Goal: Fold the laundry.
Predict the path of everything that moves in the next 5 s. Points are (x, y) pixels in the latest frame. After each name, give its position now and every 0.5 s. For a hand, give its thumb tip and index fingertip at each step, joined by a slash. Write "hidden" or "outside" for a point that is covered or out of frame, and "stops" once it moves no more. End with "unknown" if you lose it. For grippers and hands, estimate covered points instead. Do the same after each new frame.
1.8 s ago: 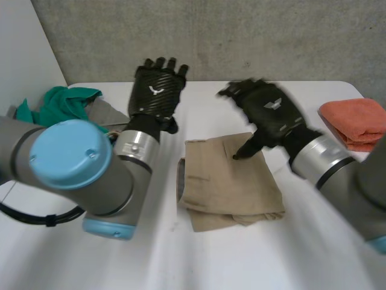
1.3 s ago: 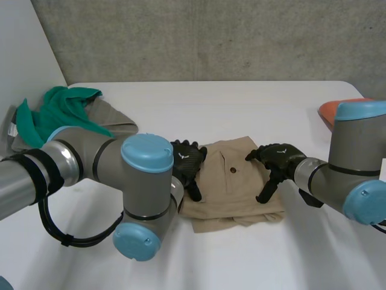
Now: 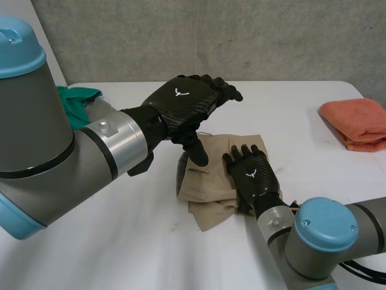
khaki shorts: (227, 178) (248, 160) (322, 79) (353, 87) (360, 111) stops
green towel: (66, 128) (66, 128) (66, 128) (66, 128) (66, 128) (66, 128) (66, 128) (133, 129) (202, 141) (214, 187) (213, 185)
left robot hand: (203, 164)/(241, 99) (203, 166)/(241, 101) (203, 167)/(241, 103) (204, 170)/(242, 107) (204, 172)/(242, 110) (203, 161)/(240, 94) (99, 132)/(114, 82) (132, 123)/(141, 85) (189, 125)/(199, 91) (173, 153)/(192, 100) (158, 173)/(177, 130)
right robot hand: (242, 210)/(226, 156) (266, 175)/(253, 134) (347, 81)/(337, 46) (377, 99)/(374, 64) outside outside (269, 201)/(237, 148) (283, 200)/(254, 147) (299, 196)/(275, 143) (310, 187)/(293, 136) (305, 189)/(290, 158)

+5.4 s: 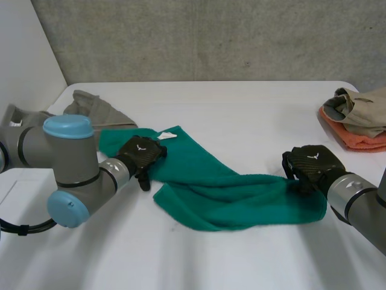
green towel: (212, 184) (214, 179) (211, 100) (202, 118) (229, 181) (218, 192) (207, 183) (196, 161) (185, 139) (184, 133) (182, 134)
left robot hand: (147, 189)/(165, 153) (149, 170)/(163, 145) (116, 58)/(122, 39) (114, 89)/(126, 63) (151, 246)/(176, 198) (155, 214)/(174, 172) (154, 177)/(170, 139) (149, 137)/(164, 103) (144, 97)/(159, 66) (139, 83)/(161, 39) (122, 73)/(148, 21)
right robot hand: (302, 191)/(288, 175) (305, 177)/(293, 160) (326, 74)/(316, 51) (329, 90)/(318, 67) (303, 134)/(291, 114) (300, 144)/(285, 122) (290, 145)/(273, 117) (277, 140)/(258, 103) (264, 136)/(243, 89) (238, 144)/(222, 107) (236, 139)/(225, 117)

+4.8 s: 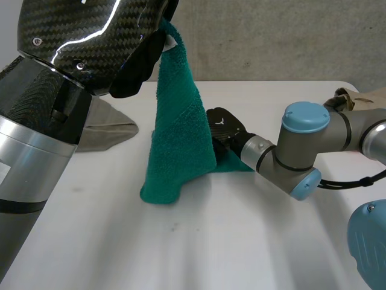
green towel: (187, 136) (175, 130) (164, 128) (190, 118) (229, 181) (222, 170) (214, 159) (205, 104) (207, 86) (217, 138) (217, 137)
left robot hand: (136, 85)/(166, 27) (103, 54)/(122, 12) (93, 23)/(110, 1) (101, 63)/(112, 36) (124, 111)/(134, 89) (119, 90)/(130, 63) (114, 69)/(125, 38) (110, 35)/(121, 13) (103, 77)/(110, 54) (109, 143)/(116, 121) (103, 138)/(109, 116)
right robot hand: (218, 154)/(207, 130) (263, 115)/(252, 97) (200, 183)/(194, 156) (273, 108)/(262, 88) (283, 182)/(261, 126) (269, 169)/(252, 128) (255, 156)/(242, 130) (299, 68)/(290, 44) (315, 95)/(306, 65) (296, 185)/(289, 139) (295, 187)/(294, 151)

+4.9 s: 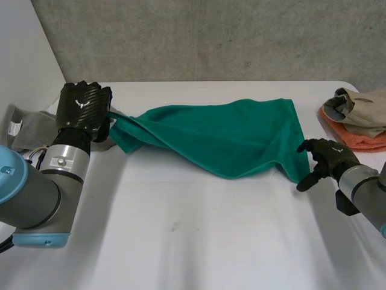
green towel: (217, 137) (217, 137) (226, 168) (232, 189) (232, 179) (232, 169) (260, 172) (283, 175) (239, 175) (226, 177) (224, 179)
left robot hand: (103, 138)/(109, 116) (104, 139)/(110, 118) (86, 200)/(104, 167) (79, 220)/(105, 180) (98, 192)/(117, 148) (116, 163)/(128, 116) (117, 172)/(129, 121) (116, 178)/(129, 124) (113, 175)/(128, 119) (136, 166)/(153, 108) (147, 167)/(165, 108)
right robot hand: (299, 188)/(298, 150) (277, 179)/(279, 155) (344, 209)/(326, 184) (369, 224)/(339, 194) (354, 202)/(330, 163) (338, 179)/(321, 132) outside outside (178, 198)/(151, 176) (240, 181)/(221, 136) (279, 168)/(262, 132)

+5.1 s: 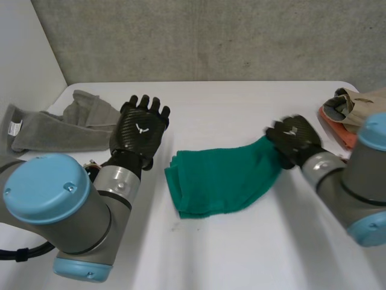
green towel: (223, 179) (205, 181) (198, 183) (197, 184) (195, 182) (192, 176) (198, 172) (202, 168) (200, 169) (198, 165) (225, 149)
left robot hand: (148, 168)/(166, 108) (170, 161)/(183, 100) (178, 187)/(192, 128) (175, 194)/(197, 137) (186, 160)/(227, 95) (186, 163)/(227, 99) (185, 163)/(225, 99) stops
right robot hand: (285, 166)/(268, 134) (245, 170)/(229, 122) (229, 184)/(210, 134) (232, 194)/(210, 147) (215, 223)/(194, 171) (214, 205)/(194, 160) (222, 192)/(200, 153) (228, 184)/(204, 149) (226, 197)/(202, 158) (222, 186)/(201, 153) (245, 162)/(228, 133)

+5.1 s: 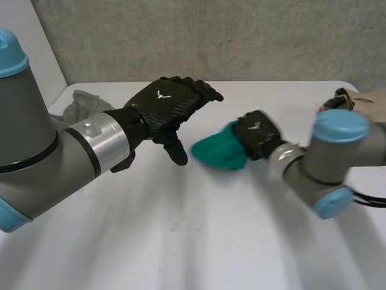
green towel: (232, 145) (317, 82) (368, 70) (368, 101) stops
gray towel: (71, 126) (71, 126) (71, 126) (71, 126) (71, 126) (72, 125) (74, 124) (109, 133) (232, 184) stops
left robot hand: (183, 163)/(222, 99) (184, 163)/(224, 98) (186, 166)/(226, 101) (188, 161)/(225, 94) (188, 144)/(220, 70) (124, 144)/(142, 98) (78, 139)/(85, 116) (121, 140)/(135, 111) (215, 205)/(240, 148) (180, 177)/(197, 135) (206, 192)/(230, 161)
right robot hand: (251, 157)/(235, 129) (302, 111)/(285, 86) outside outside outside outside (274, 181)/(248, 127) (283, 178)/(260, 124) (292, 177)/(270, 123) (296, 193)/(272, 140) (302, 196)/(279, 144)

